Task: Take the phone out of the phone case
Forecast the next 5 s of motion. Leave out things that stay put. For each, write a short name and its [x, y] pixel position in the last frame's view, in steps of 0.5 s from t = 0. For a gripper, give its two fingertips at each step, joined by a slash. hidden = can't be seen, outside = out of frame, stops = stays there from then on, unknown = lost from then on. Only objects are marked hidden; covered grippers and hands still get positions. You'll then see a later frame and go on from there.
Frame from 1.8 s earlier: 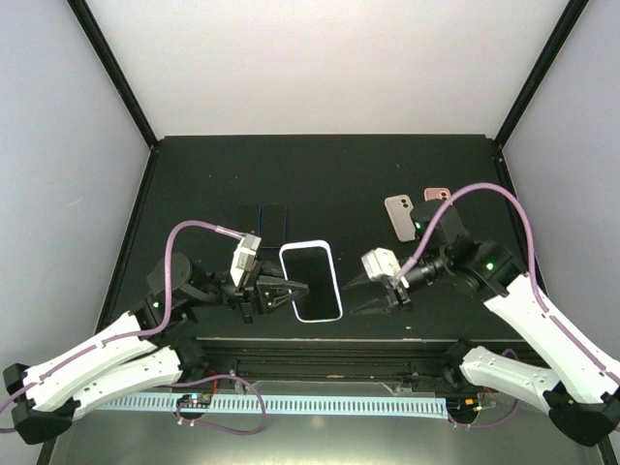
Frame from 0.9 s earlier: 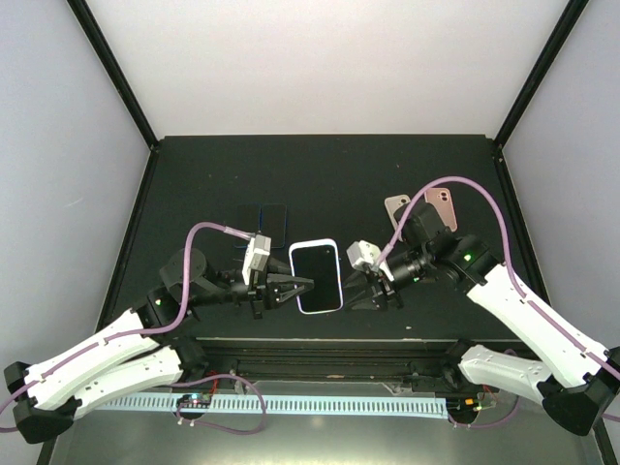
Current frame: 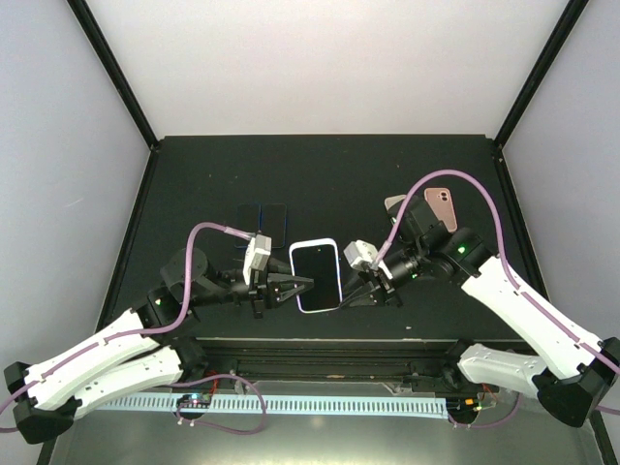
black-screened phone: [316, 276] [322, 282] [321, 281] [321, 292] [322, 303] [309, 326] [320, 291] [316, 281] [317, 271] stops
lavender phone case: [316, 275] [322, 281] [321, 281] [321, 291] [322, 303] [309, 325] [320, 290] [316, 280] [317, 270] stops
left gripper: [314, 283]/[309, 278] [320, 288]/[315, 283] [319, 288]/[314, 283] [318, 297]/[313, 291] [317, 308]/[311, 300] [302, 331]/[299, 322] [316, 296]/[311, 290] [314, 287]/[309, 281] [315, 278]/[310, 273] [316, 279]/[311, 270] [317, 266]/[312, 262]
right gripper: [339, 306]/[339, 292] [345, 314]/[345, 299] [344, 315]/[345, 300] [345, 308]/[344, 295] [347, 301]/[343, 289] [342, 287]/[337, 272] [345, 296]/[342, 270] [341, 291]/[340, 274] [330, 283]/[334, 272] stops

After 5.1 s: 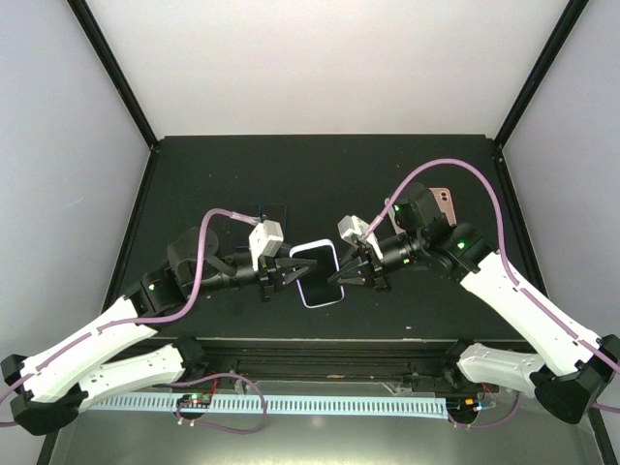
black-screened phone: [317, 274] [314, 278] [314, 280] [315, 281] [315, 281] [312, 277] [313, 273] [316, 272] [316, 271] [314, 278] [310, 294]
lavender phone case: [317, 273] [313, 277] [313, 279] [314, 280] [314, 280] [311, 275] [313, 271] [316, 271] [316, 269] [313, 276] [310, 292]
left gripper: [317, 264]/[312, 261] [314, 266]/[309, 263] [313, 268]/[308, 265] [313, 268]/[308, 265] [312, 267]/[308, 264] [311, 262]/[306, 260] [312, 260]/[307, 257] [313, 260]/[309, 258] [312, 259]/[307, 257] [314, 265]/[309, 263] [314, 282]/[309, 280]
right gripper: [327, 280]/[332, 272] [340, 303]/[337, 284] [345, 311]/[339, 290] [345, 311]/[342, 293] [343, 308]/[341, 294] [338, 296]/[337, 286] [339, 291]/[338, 277] [339, 276]/[336, 255] [340, 272]/[338, 248] [344, 274]/[339, 243] [329, 267]/[324, 245]

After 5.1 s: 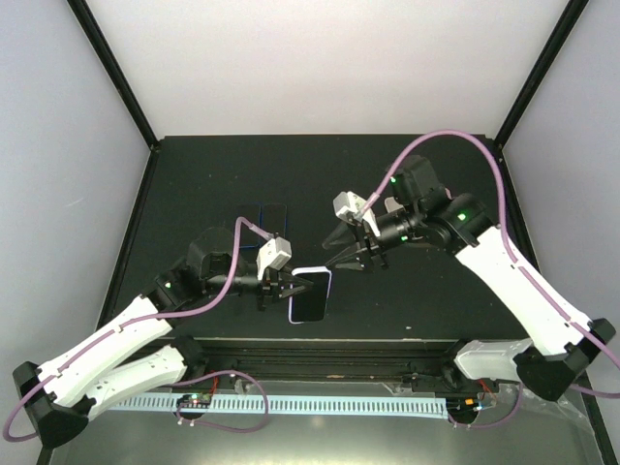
black-screened phone: [310, 296] [310, 301] [310, 304] [310, 302] [303, 304] [302, 298] [310, 276] [317, 274] [317, 286] stops
lavender phone case: [310, 294] [311, 300] [310, 302] [310, 300] [303, 302] [302, 296] [310, 274] [317, 272] [317, 284] stops
left gripper: [314, 285]/[309, 282] [313, 289]/[308, 286] [313, 291]/[308, 288] [312, 290]/[307, 287] [304, 294]/[299, 290] [301, 291]/[296, 285] [307, 264]/[303, 261] [314, 262]/[309, 259] [315, 273]/[309, 269] stops
right gripper: [325, 265]/[322, 246] [323, 270]/[320, 251] [324, 274]/[320, 255] [325, 280]/[321, 262] [320, 281]/[313, 267] [325, 285]/[319, 272] [342, 297]/[336, 280] [341, 298]/[339, 282] [348, 311]/[344, 286] stops

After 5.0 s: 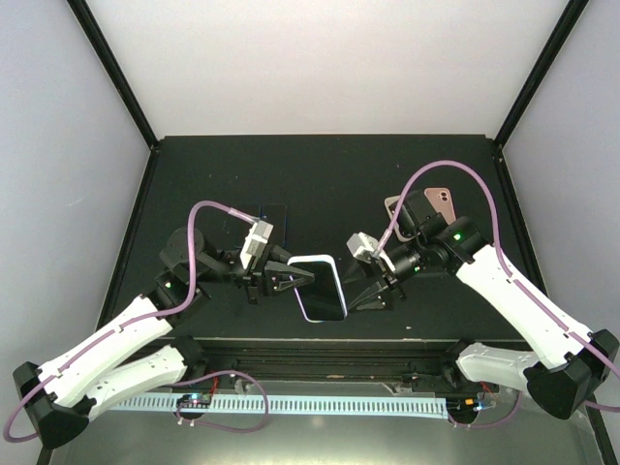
black-screened phone: [317, 290] [317, 285] [320, 274] [323, 263] [328, 255] [341, 252] [353, 249] [350, 247] [350, 242] [346, 230] [341, 215]
lavender phone case: [317, 289] [317, 283] [320, 272] [323, 262] [328, 254] [341, 252] [353, 249] [351, 247] [352, 242] [356, 237] [360, 233]
left gripper: [315, 278]/[309, 273] [315, 273]/[309, 269] [320, 259]/[314, 256] [325, 245]/[319, 243] [332, 240]/[325, 238] [345, 255]/[337, 251] [357, 269]/[348, 264] [360, 263]/[350, 259] [353, 254]/[342, 252] [346, 244]/[337, 242] [338, 234]/[332, 231]
right gripper: [347, 310]/[341, 283] [344, 303]/[340, 280] [345, 291]/[342, 273] [346, 278]/[344, 265] [349, 269]/[347, 260] [358, 266]/[356, 257] [366, 263]/[365, 254] [365, 258]/[363, 250] [364, 251]/[364, 244] [363, 249]/[365, 242] [363, 246]/[366, 240]

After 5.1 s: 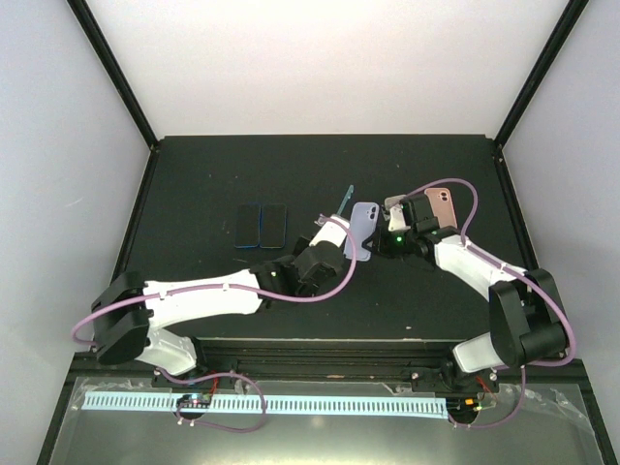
black-screened phone: [340, 211] [313, 217] [305, 226] [296, 226] stops
lavender phone case: [361, 232] [385, 207] [391, 199] [390, 200] [387, 201] [378, 214] [378, 215] [377, 217] stops
left gripper: [336, 231]/[330, 228] [313, 235]/[306, 232] [309, 242]/[303, 240] [302, 244]/[297, 242] [295, 242]/[285, 237] [306, 248]/[292, 247] [279, 265]/[264, 263] [271, 272]/[255, 269] [266, 265]/[252, 263] [256, 252]/[242, 251] [250, 243]/[235, 244]
right gripper: [362, 245]/[366, 239] [384, 222]/[388, 226] [390, 214]/[394, 219] [390, 215]/[394, 220] [390, 215]/[394, 220] [386, 225]/[388, 228] [384, 223]/[387, 226] [386, 218]/[389, 216] [394, 213]/[399, 205] [402, 218]/[414, 219] [407, 221]/[423, 228]

